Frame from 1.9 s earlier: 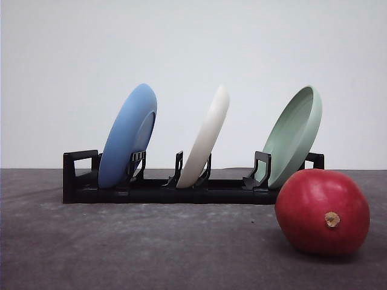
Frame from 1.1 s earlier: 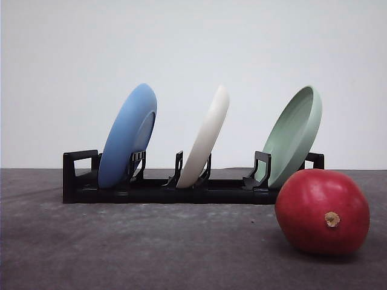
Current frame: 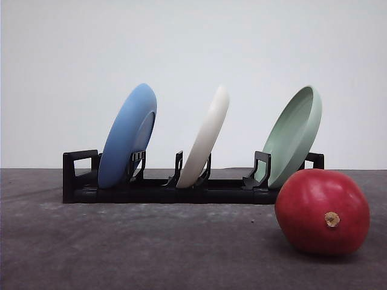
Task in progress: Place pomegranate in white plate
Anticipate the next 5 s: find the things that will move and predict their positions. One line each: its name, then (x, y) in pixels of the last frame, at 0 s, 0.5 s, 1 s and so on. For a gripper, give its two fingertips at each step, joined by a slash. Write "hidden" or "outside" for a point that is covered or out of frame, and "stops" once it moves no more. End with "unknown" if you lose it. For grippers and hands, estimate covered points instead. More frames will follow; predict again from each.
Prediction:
white plate: (204, 137) (204, 137) (204, 137) (204, 137) (204, 137) (204, 137) (204, 137) (205, 127) (202, 106) (188, 76) (164, 63)
robot's left gripper: outside (5, 58)/(5, 58) (6, 41)/(29, 25) (86, 30)/(103, 17) (176, 75)/(197, 72) (218, 113)/(240, 112) (230, 121)/(231, 121) (231, 119)/(231, 119) (234, 73)/(234, 73) (233, 10)/(233, 10) outside
robot's right gripper: outside (385, 60)/(385, 60) (373, 50)/outside (372, 49)/outside (369, 41)/outside stops

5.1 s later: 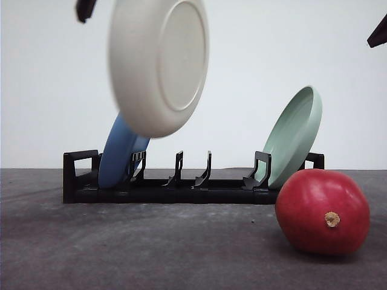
white plate: (159, 60) (124, 95) (134, 149) (149, 192) (147, 212) (145, 231) (145, 234) stops
red pomegranate: (322, 212) (322, 212) (322, 212) (322, 212) (322, 212) (322, 212) (322, 212) (322, 212) (322, 212) (323, 213) (331, 193)
robot's left gripper: outside (180, 14)/(180, 14) (206, 124)/(206, 125) (212, 214)/(213, 219) (201, 195)/(218, 220) (110, 129)/(130, 120) outside/(25, 88) outside/(19, 88) outside/(19, 88) outside/(23, 84) outside/(23, 84)
robot's right gripper: (368, 40)/outside (368, 40)/outside (368, 40)/outside (368, 40)/outside (368, 40)/outside (368, 40)/outside (362, 41)/(382, 64) (334, 113)/(364, 129) (279, 167)/(338, 186) (273, 216)/(330, 230) (277, 211)/(327, 224)

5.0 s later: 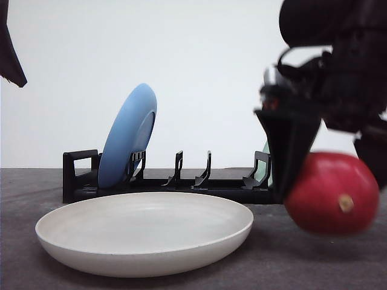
red pomegranate: (331, 193) (220, 134) (165, 203) (157, 201) (163, 204) (162, 205) (161, 205) (159, 203) stops
robot's left gripper: outside/(23, 84) outside/(23, 84) outside/(23, 84) outside/(23, 84) outside/(23, 84) outside/(23, 84) outside/(23, 84) (8, 88)/(8, 88) (8, 88)/(8, 88) outside outside
robot's right gripper: (278, 217)/(329, 232) (197, 137)/(237, 152) (113, 200)/(159, 208) (105, 209)/(164, 218) (138, 109)/(187, 129) (266, 99)/(305, 120) (340, 108)/(384, 125) (363, 119)/(364, 120) (361, 116)/(362, 117) stops

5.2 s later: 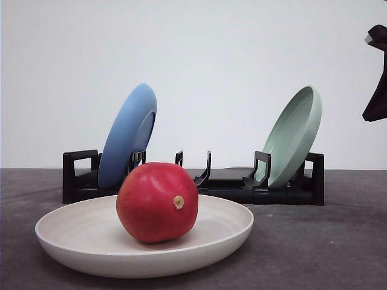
robot's right gripper: (361, 116)/(362, 117) (361, 116)/(362, 117) (361, 116)/(362, 117) (380, 113)/(381, 114) outside outside outside stops

